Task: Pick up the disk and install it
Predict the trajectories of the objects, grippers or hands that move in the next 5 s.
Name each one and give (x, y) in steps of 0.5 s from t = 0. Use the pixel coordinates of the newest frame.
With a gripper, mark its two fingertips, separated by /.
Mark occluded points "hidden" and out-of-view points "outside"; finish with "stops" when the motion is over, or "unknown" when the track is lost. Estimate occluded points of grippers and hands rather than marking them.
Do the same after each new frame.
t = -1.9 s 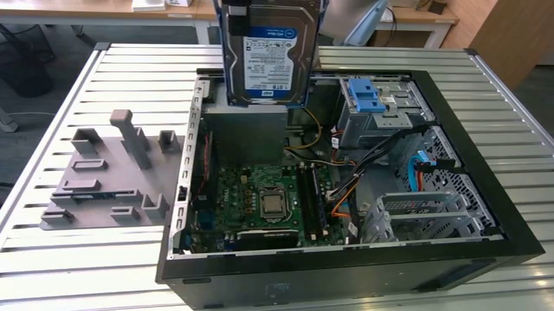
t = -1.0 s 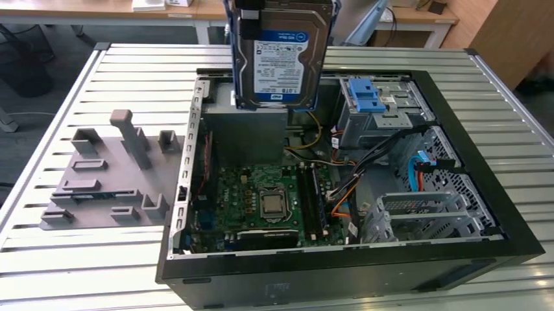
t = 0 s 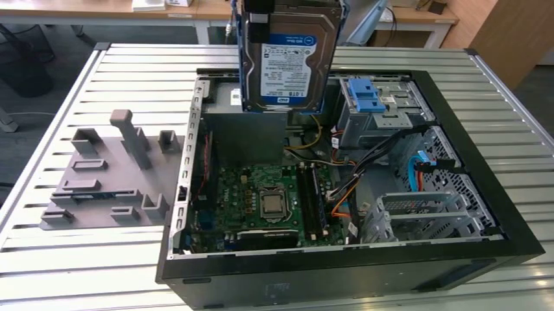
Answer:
hard disk in blue caddy: (287, 55) (295, 56) (302, 56) (309, 57) (314, 57) (314, 57) (314, 57) (314, 57) (314, 58) (315, 61) (316, 66)
gripper: (258, 29)/(257, 42) (267, 30)/(267, 43) (276, 30)/(277, 43) (281, 31)/(282, 44) (284, 31)/(285, 44) (284, 31)/(285, 44) (284, 31)/(285, 44) (284, 31)/(285, 44) (284, 31)/(285, 44) (285, 33)/(286, 47) (286, 38)/(286, 52)

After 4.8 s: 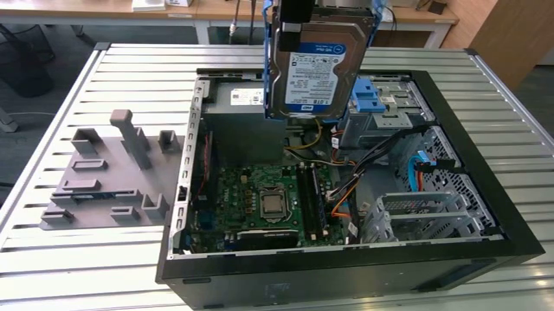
hard disk in blue caddy: (316, 64) (317, 69) (320, 74) (324, 79) (329, 84) (334, 90) (340, 93) (343, 98) (345, 105) (348, 111) (354, 115)
gripper: (285, 37)/(286, 50) (286, 40)/(287, 54) (287, 47)/(288, 62) (289, 57)/(290, 73) (291, 61)/(292, 77) (300, 62)/(302, 78) (308, 63)/(310, 79) (309, 68)/(312, 85) (311, 75)/(313, 92) (312, 81)/(315, 99) (318, 85)/(322, 103)

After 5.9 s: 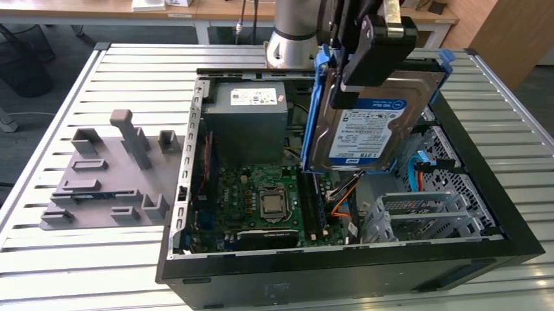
hard disk in blue caddy: (369, 119) (371, 125) (375, 132) (381, 138) (387, 142) (393, 145) (399, 149) (406, 153) (413, 155) (420, 158) (426, 159)
gripper: (335, 87)/(339, 106) (336, 92)/(341, 110) (339, 102)/(344, 122) (347, 106)/(352, 126) (350, 111)/(356, 131) (354, 116)/(361, 137) (365, 119)/(372, 140) (373, 123)/(380, 144) (379, 127)/(387, 148) (389, 128)/(398, 149) (401, 129)/(410, 150)

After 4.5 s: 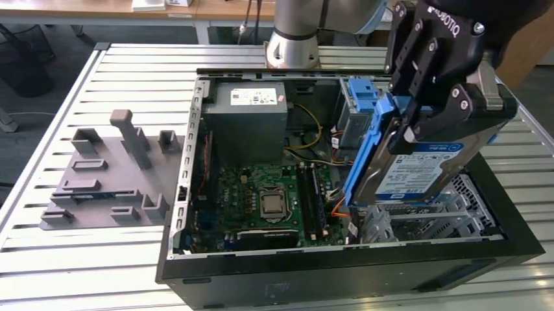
hard disk in blue caddy: (420, 158) (426, 159) (431, 159) (437, 160) (443, 161) (449, 161) (456, 161) (460, 162) stops
gripper: (389, 128)/(398, 149) (401, 129)/(410, 150) (410, 131)/(419, 152) (413, 131)/(423, 152) (415, 131)/(425, 152) (424, 132)/(434, 152) (434, 132)/(445, 153) (437, 132)/(448, 153) (439, 134)/(450, 155) stops

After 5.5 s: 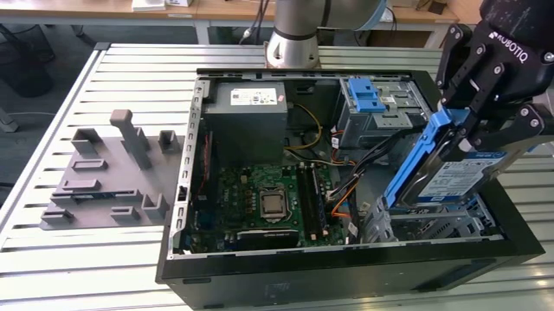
hard disk in blue caddy: (461, 165) (459, 166) (458, 167) (457, 168) (455, 169) (454, 171) (452, 173) (450, 175) (449, 177) stops
gripper: (438, 136)/(449, 156) (436, 138)/(447, 158) (436, 139)/(447, 159) (436, 141)/(447, 161) (436, 141)/(447, 161) (435, 142)/(446, 162) (434, 144)/(445, 164) (432, 147)/(443, 167) (430, 149)/(441, 169) (429, 152)/(439, 171) (428, 154)/(438, 173)

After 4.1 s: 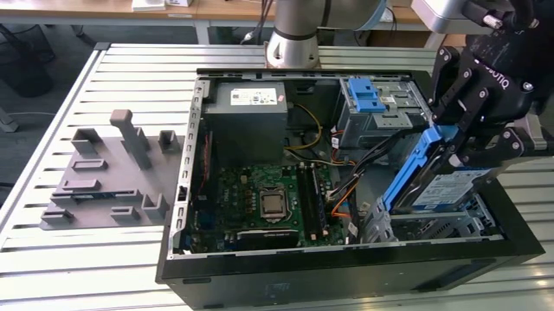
hard disk in blue caddy: (448, 177) (447, 179) (446, 180) (445, 182) (443, 183) (442, 185) (440, 187) (439, 189) (437, 190) (436, 192) (434, 193)
gripper: (430, 150)/(441, 170) (429, 152)/(439, 172) (427, 154)/(437, 174) (426, 156)/(436, 176) (425, 158)/(435, 178) (424, 160)/(433, 180) (422, 162)/(432, 181) (421, 164)/(431, 183) (420, 166)/(429, 185) (419, 168)/(428, 187) (417, 170)/(426, 189)

